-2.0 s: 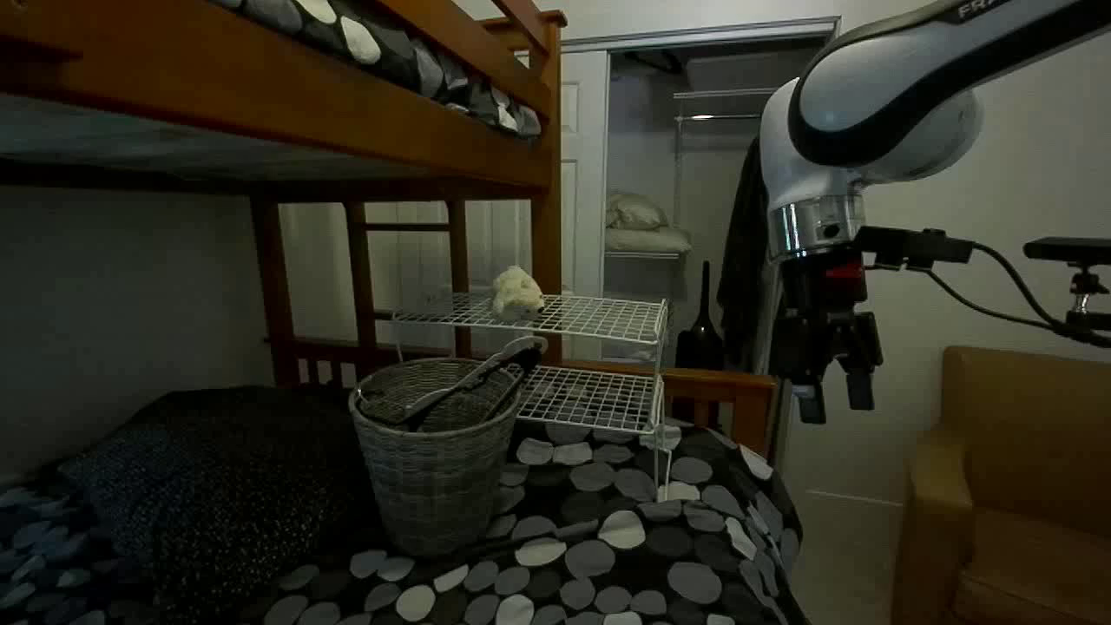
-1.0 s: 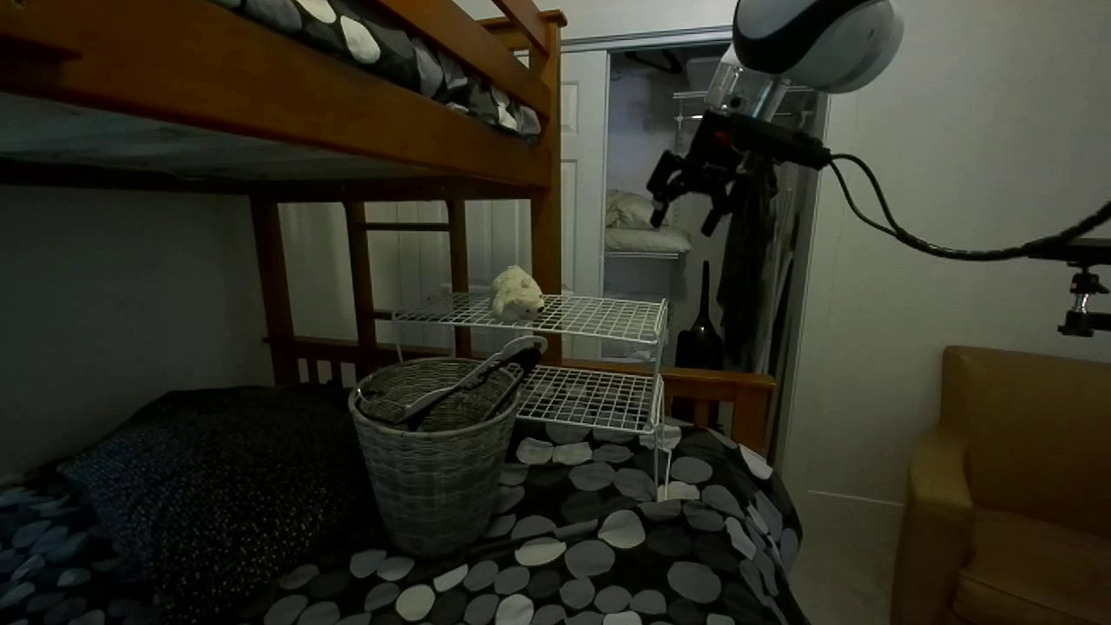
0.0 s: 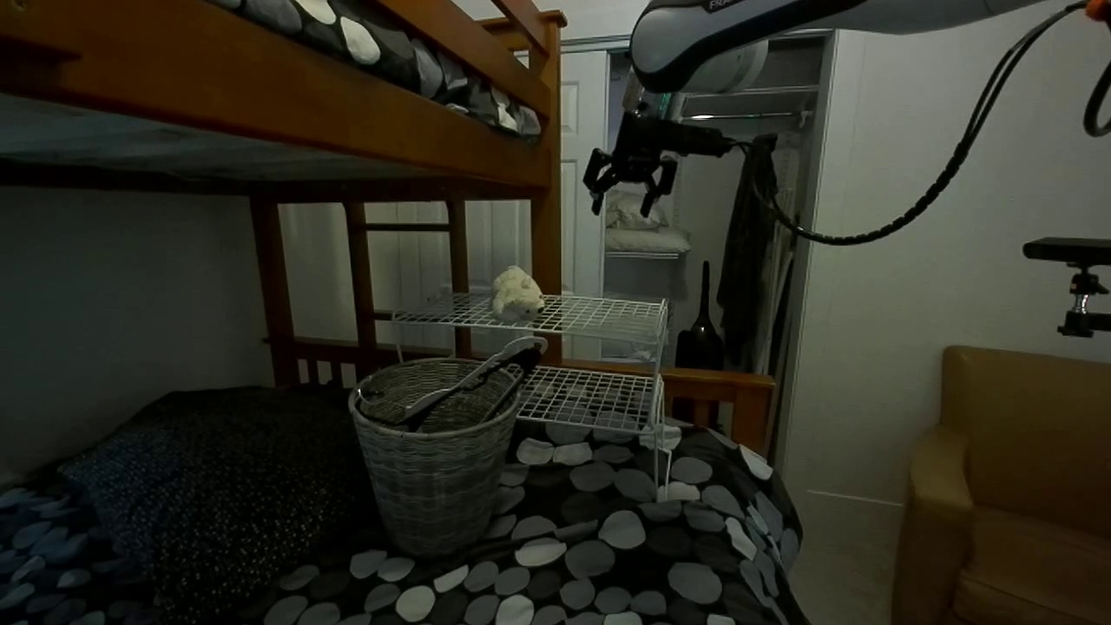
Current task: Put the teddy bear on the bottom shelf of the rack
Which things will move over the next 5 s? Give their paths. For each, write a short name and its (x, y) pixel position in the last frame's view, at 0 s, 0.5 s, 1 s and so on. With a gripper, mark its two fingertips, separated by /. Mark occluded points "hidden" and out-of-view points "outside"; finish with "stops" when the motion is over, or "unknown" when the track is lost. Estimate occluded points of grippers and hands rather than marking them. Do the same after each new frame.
white teddy bear: (516, 295) (516, 295) (516, 295) (516, 295) (516, 295) (516, 295) (519, 295) (520, 269) (513, 262) (528, 277) (539, 313)
gripper: (643, 215)/(599, 213) (599, 238)/(553, 231) (571, 275)/(527, 271) (566, 281)/(524, 281) (547, 285)/(507, 289) (539, 297)/(518, 301) (537, 293)/(527, 294) (543, 261)/(533, 260) (521, 246)/(511, 244) (551, 263)/(539, 261) (557, 292)/(545, 289)

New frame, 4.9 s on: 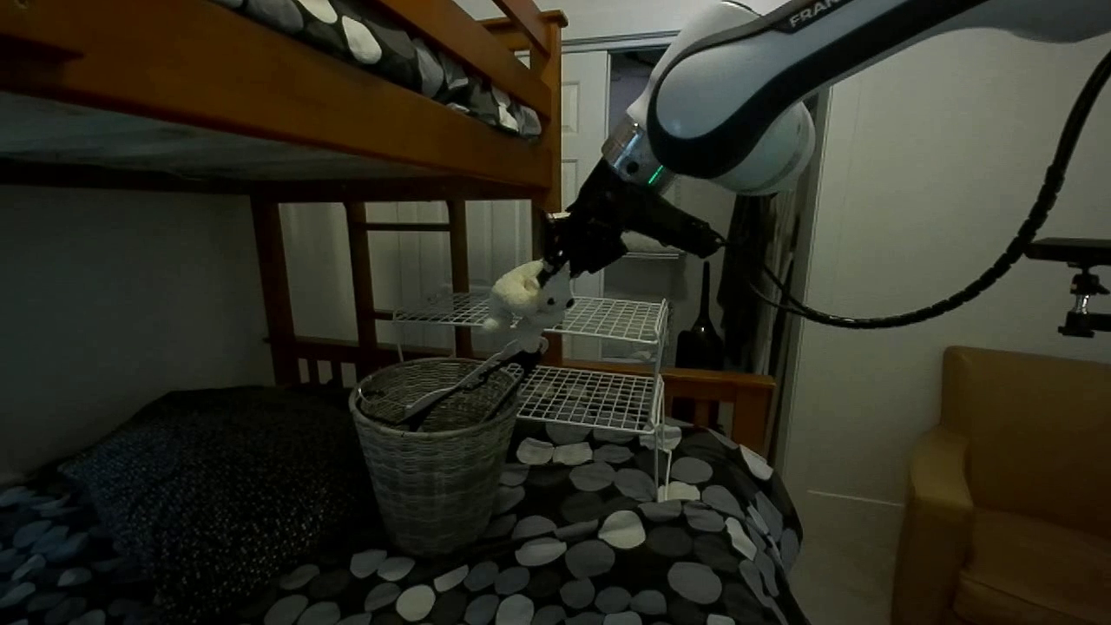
white teddy bear: (530, 300) (565, 348) (585, 380) (601, 406) (566, 384) (575, 383) (598, 376) (612, 369) (621, 366) (626, 372) (626, 385)
gripper: (555, 286)/(542, 284) (588, 327)/(576, 324) (625, 381)/(612, 378) (614, 391)/(602, 389) (571, 370)/(560, 369) (568, 384)/(557, 383) (590, 377)/(579, 377) (603, 368)/(592, 368) (604, 376)/(593, 376) (617, 385)/(605, 387) (625, 383)/(590, 388)

